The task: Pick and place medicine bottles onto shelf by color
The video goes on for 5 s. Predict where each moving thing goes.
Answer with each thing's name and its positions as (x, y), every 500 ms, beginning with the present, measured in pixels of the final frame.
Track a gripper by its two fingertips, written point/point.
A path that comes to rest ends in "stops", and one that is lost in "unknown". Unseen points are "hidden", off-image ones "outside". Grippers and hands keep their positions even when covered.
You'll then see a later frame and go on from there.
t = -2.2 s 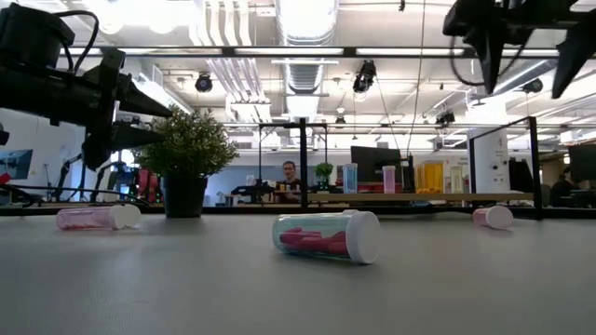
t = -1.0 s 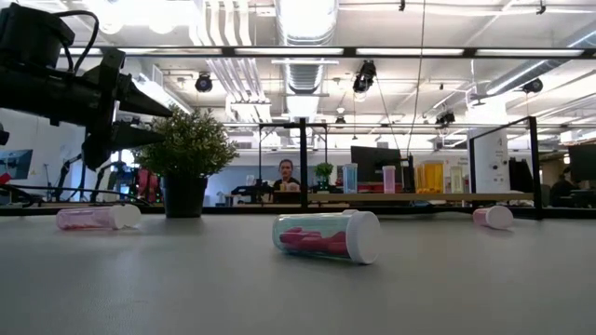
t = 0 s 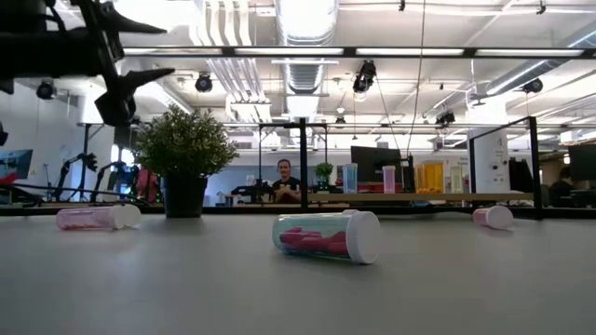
pink medicine bottle: (494, 218) (494, 218) (494, 218) (494, 218) (494, 218) (494, 218) (495, 218) (497, 218) (490, 217) (449, 169) (395, 76)
robot's left gripper: (175, 73)/(170, 40) (196, 14)/outside outside outside outside outside outside outside outside outside outside
robot's right gripper: outside outside/(486, 22) (568, 82)/(494, 86) (535, 170)/(471, 164) (521, 194)/(461, 182) (523, 221)/(461, 206) (526, 232)/(472, 219) (519, 231)/(470, 219) (501, 227)/(478, 221) (475, 190)/(463, 187) (383, 70)/(381, 73)

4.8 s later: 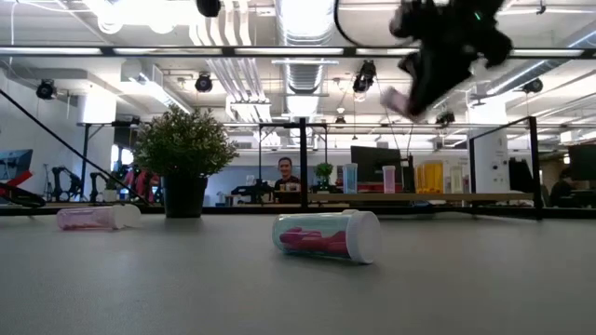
pink medicine bottle: (402, 104) (383, 34) (370, 3) hidden hidden hidden hidden hidden hidden hidden hidden
robot's right gripper: (411, 117)/(405, 117) (367, 27)/(366, 32) outside/(362, 4) outside outside outside outside outside outside outside outside

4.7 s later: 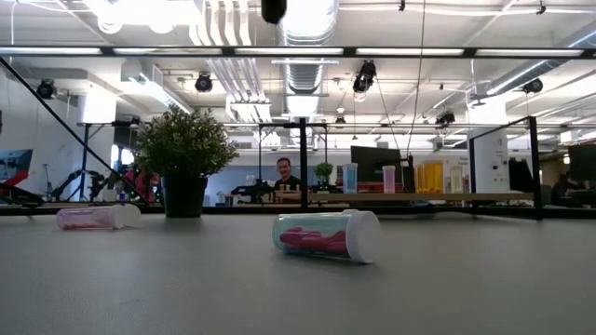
pink medicine bottle: hidden hidden hidden hidden hidden hidden (404, 55) (394, 152) (387, 176) stops
robot's left gripper: outside outside outside outside outside outside outside (325, 6)/outside (306, 19)/outside (303, 25)/outside (303, 24)/outside
robot's right gripper: outside outside outside outside outside outside (398, 45)/(393, 52) (387, 145)/(391, 146) (381, 172)/(385, 171) stops

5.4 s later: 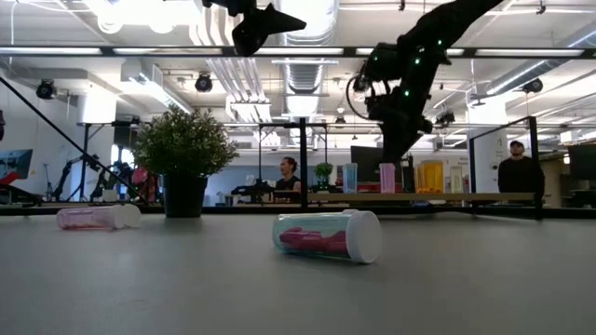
pink medicine bottle: (90, 219) (90, 219) (90, 219) (90, 219) (90, 219) (90, 219) (90, 219) (94, 217) (159, 147) hidden hidden
robot's left gripper: (303, 22)/outside (285, 42)/(289, 13) (200, 75)/(208, 43) (88, 140)/(76, 135) (80, 175)/(62, 181) (80, 204)/(61, 213) (87, 219)/(68, 227) (80, 226)/(69, 231) (133, 184)/(130, 182) (274, 27)/(275, 11) outside
robot's right gripper: (385, 162)/(393, 162) (381, 97)/(388, 106) (415, 37)/(413, 58) (427, 1)/(421, 31) outside/(404, 14) outside/(401, 16) outside/(401, 17) outside/(402, 18) outside/(401, 17) outside outside

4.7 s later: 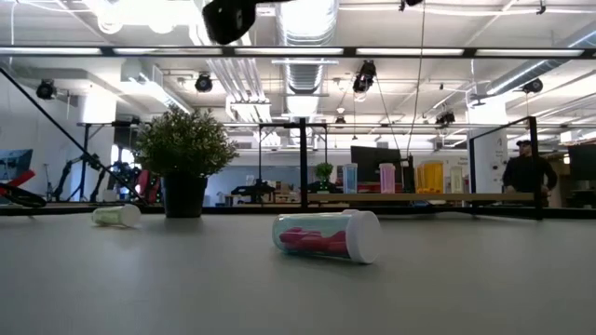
pink medicine bottle: hidden hidden hidden hidden hidden (351, 31) (393, 119) (401, 165) (397, 169) (393, 172) (391, 174)
robot's left gripper: outside outside outside outside outside outside (311, 6)/outside (270, 26)/(279, 3) (271, 37)/(281, 17) stops
robot's right gripper: outside outside outside outside outside (360, 9)/(358, 20) (395, 121)/(398, 123) (394, 162)/(399, 162) (390, 174)/(395, 174) stops

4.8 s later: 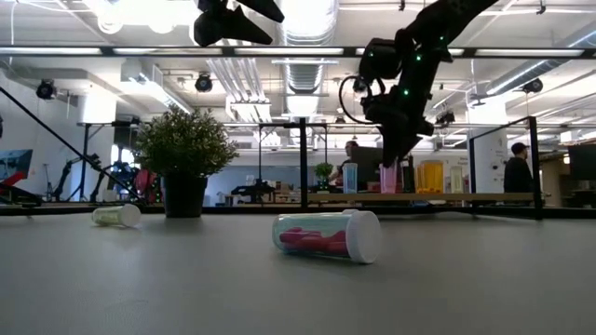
light green medicine bottle: (116, 216) (116, 216) (116, 216) (116, 216) (116, 216) (116, 216) (117, 216) (115, 217) (191, 157) (236, 105) (267, 59)
robot's left gripper: (270, 39)/(280, 19) (270, 39)/(280, 20) (270, 40)/(280, 20) (263, 45)/(273, 26) (203, 108)/(197, 101) (145, 179)/(120, 181) (136, 209)/(113, 217) (120, 222)/(106, 226) (183, 177)/(182, 176) (295, 40)/(298, 35) outside
robot's right gripper: (386, 167)/(391, 167) (390, 174)/(395, 174) (394, 175)/(401, 174) (382, 137)/(392, 139) (380, 82)/(390, 91) (378, 69)/(387, 80) (377, 69)/(386, 80) (377, 69)/(387, 80) (375, 66)/(383, 78) outside/(325, 5) outside

